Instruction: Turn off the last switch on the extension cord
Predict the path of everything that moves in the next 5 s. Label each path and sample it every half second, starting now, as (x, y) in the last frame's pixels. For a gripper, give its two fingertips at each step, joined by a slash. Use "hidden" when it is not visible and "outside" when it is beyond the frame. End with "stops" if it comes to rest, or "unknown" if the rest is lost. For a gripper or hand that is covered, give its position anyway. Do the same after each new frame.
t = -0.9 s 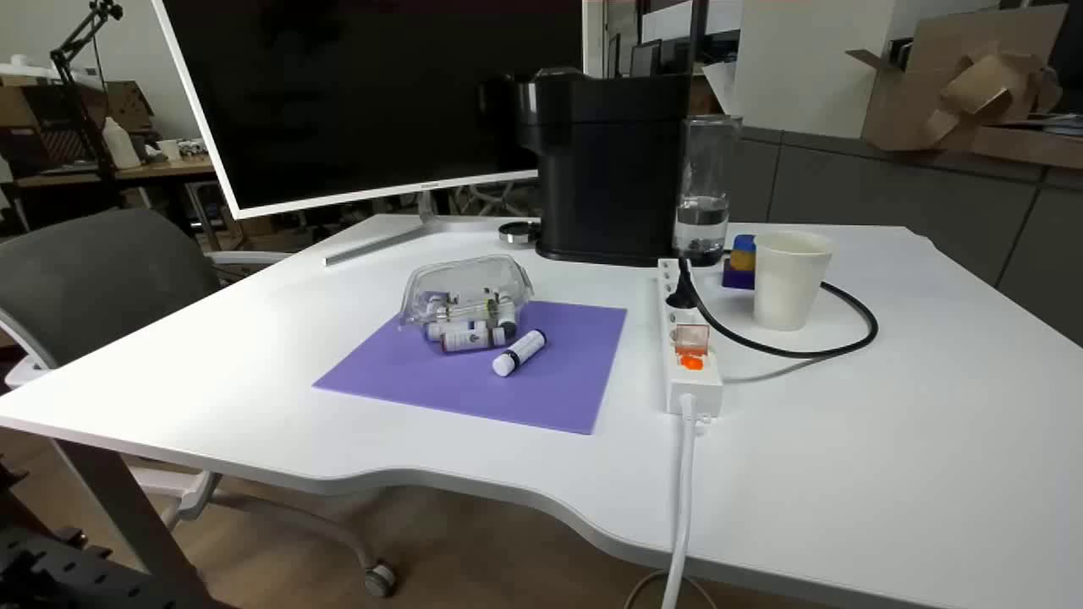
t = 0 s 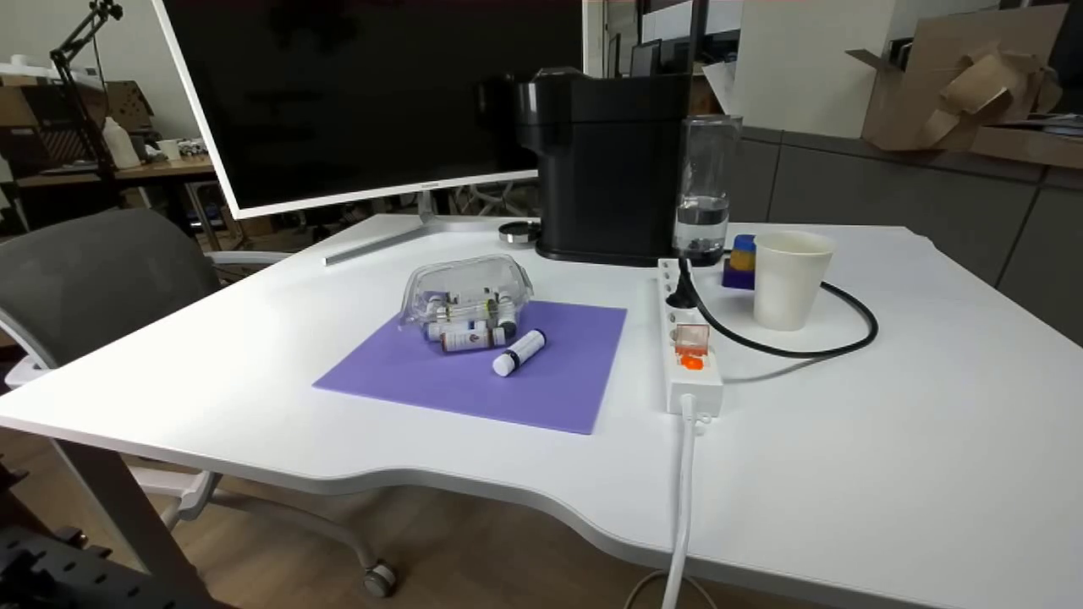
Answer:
black two-finger gripper: outside outside outside (697, 138)/(835, 111) (713, 205)/(844, 187) (697, 245)/(808, 230) (689, 318)/(736, 313) (691, 332)/(722, 330) (693, 346)/(708, 346) (686, 357)/(695, 355) (682, 360)/(691, 359)

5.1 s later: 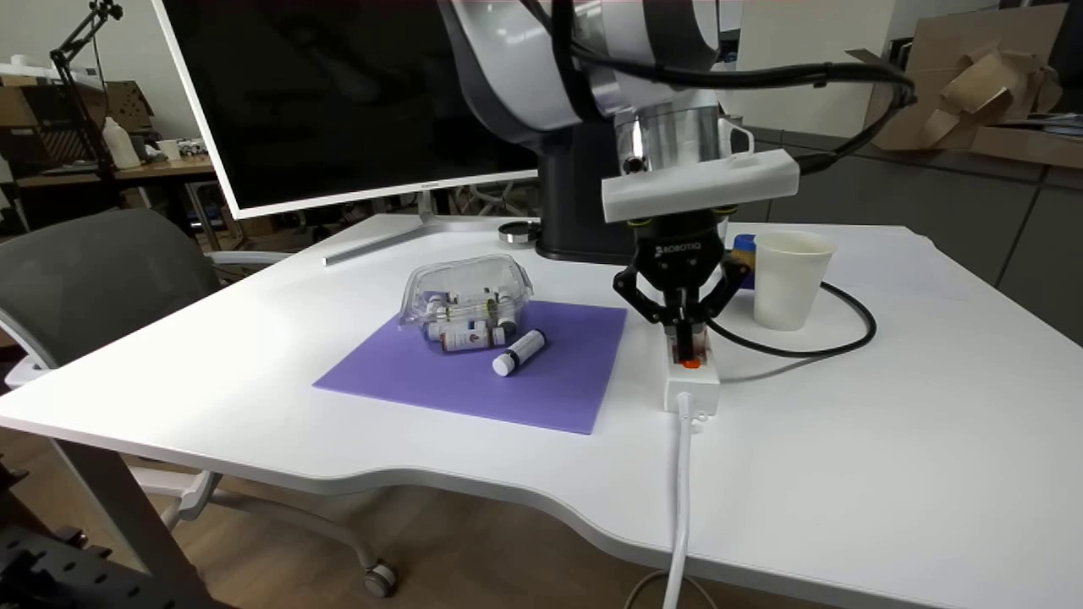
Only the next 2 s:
black two-finger gripper: (682, 360)/(690, 360) (651, 346)/(676, 342) (620, 332)/(662, 324) (576, 283)/(649, 269) (538, 230)/(640, 211)

